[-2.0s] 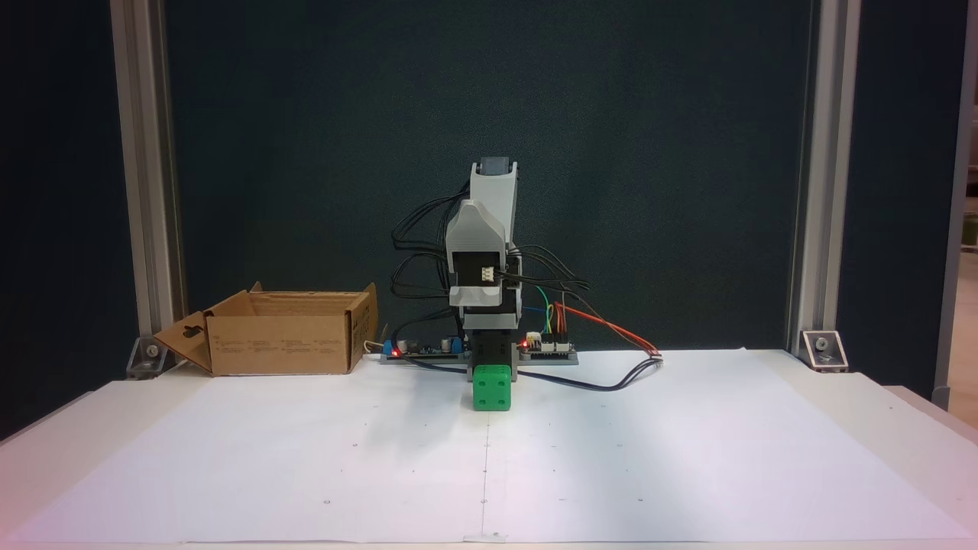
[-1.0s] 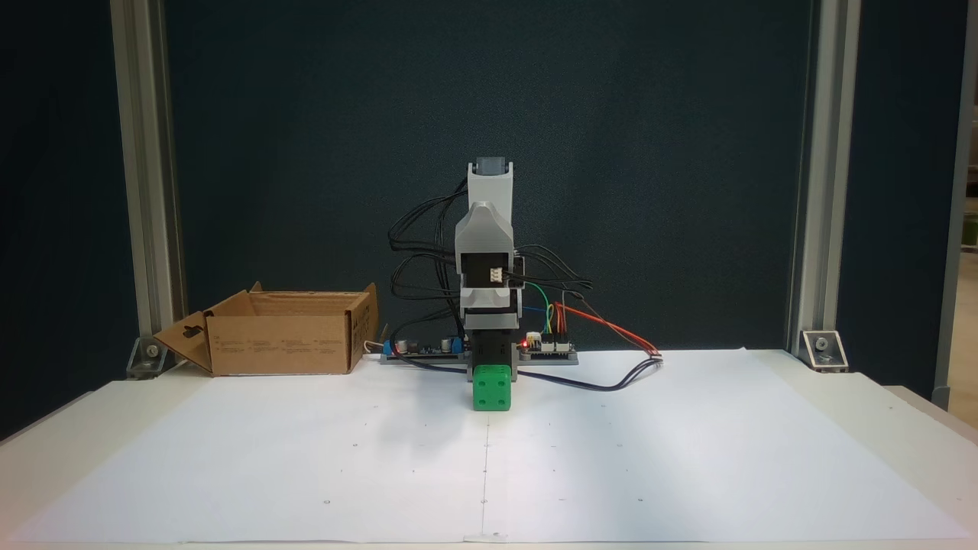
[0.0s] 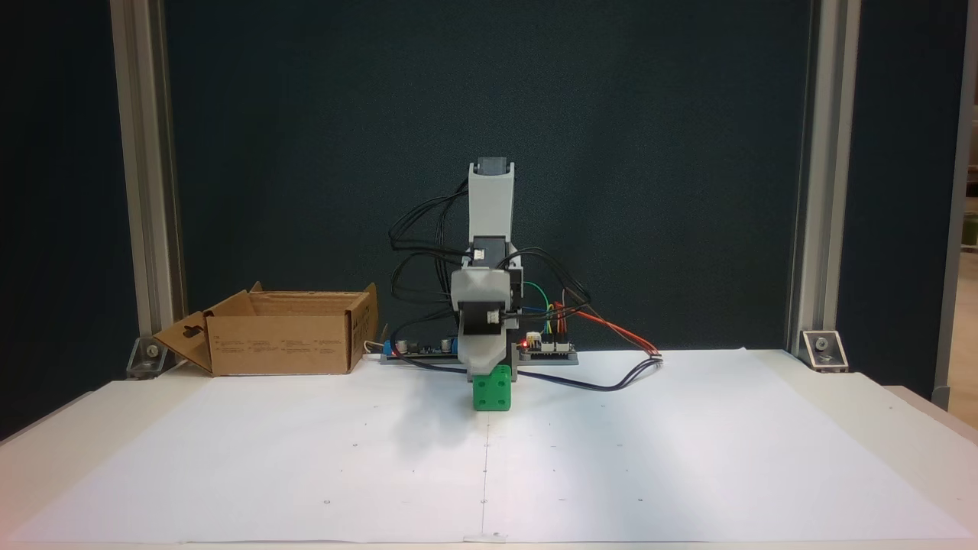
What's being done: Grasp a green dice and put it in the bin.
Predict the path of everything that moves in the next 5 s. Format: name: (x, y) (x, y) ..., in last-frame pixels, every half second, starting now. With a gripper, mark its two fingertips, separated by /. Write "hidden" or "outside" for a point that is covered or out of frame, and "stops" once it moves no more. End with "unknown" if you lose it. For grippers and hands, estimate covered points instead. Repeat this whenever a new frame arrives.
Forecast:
gray robot gripper: (478, 287)/(478, 371) (469, 240)/(475, 318) (492, 307)/(492, 310) (481, 307)/(483, 304) (484, 318)/(486, 316) (489, 333)/(490, 332) (492, 349)/(492, 347) (494, 362)/(494, 358) (494, 377)/(494, 370) (492, 388)/(493, 380) (489, 397)/(490, 386)

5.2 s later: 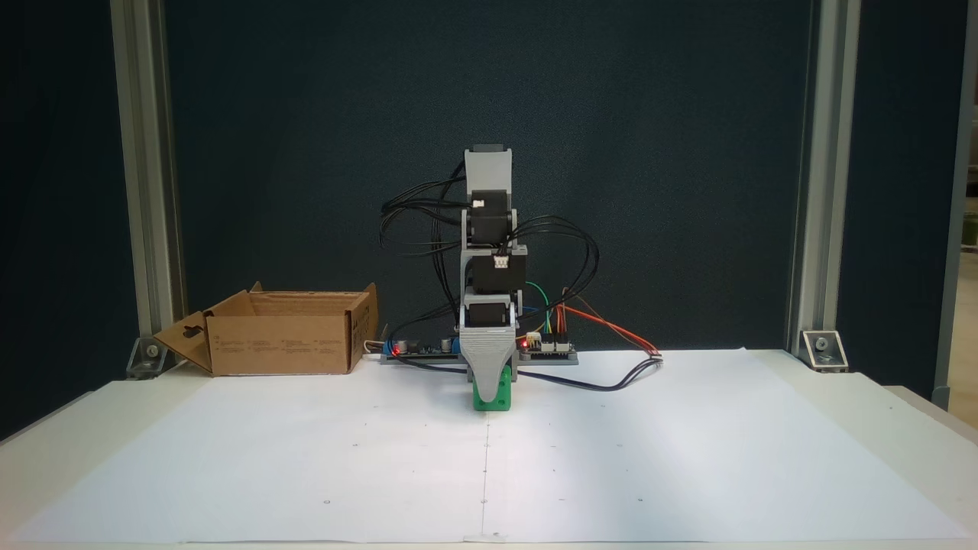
green dice: (492, 388) (492, 388) (492, 388) (492, 356) (470, 250) (390, 258) hidden hidden hidden hidden hidden
gray robot gripper: (487, 400)/(489, 388) (487, 405)/(489, 389) (486, 408)/(489, 390) (486, 373)/(489, 360) (460, 260)/(471, 256) (354, 273)/(399, 268) (311, 278)/(363, 281) (268, 282)/(328, 293) (243, 205)/(293, 255) (373, 157)/(394, 241) (515, 217)/(511, 301)

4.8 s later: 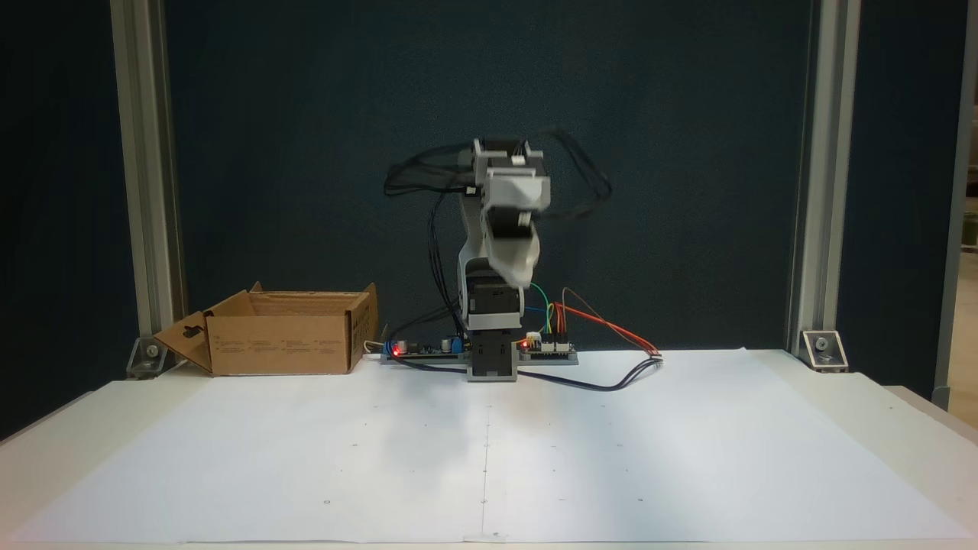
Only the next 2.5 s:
gray robot gripper: (526, 200)/(521, 284) (499, 241)/(496, 325) (476, 249)/(475, 335) (460, 208)/(459, 299) (473, 198)/(471, 289) (489, 197)/(487, 289)

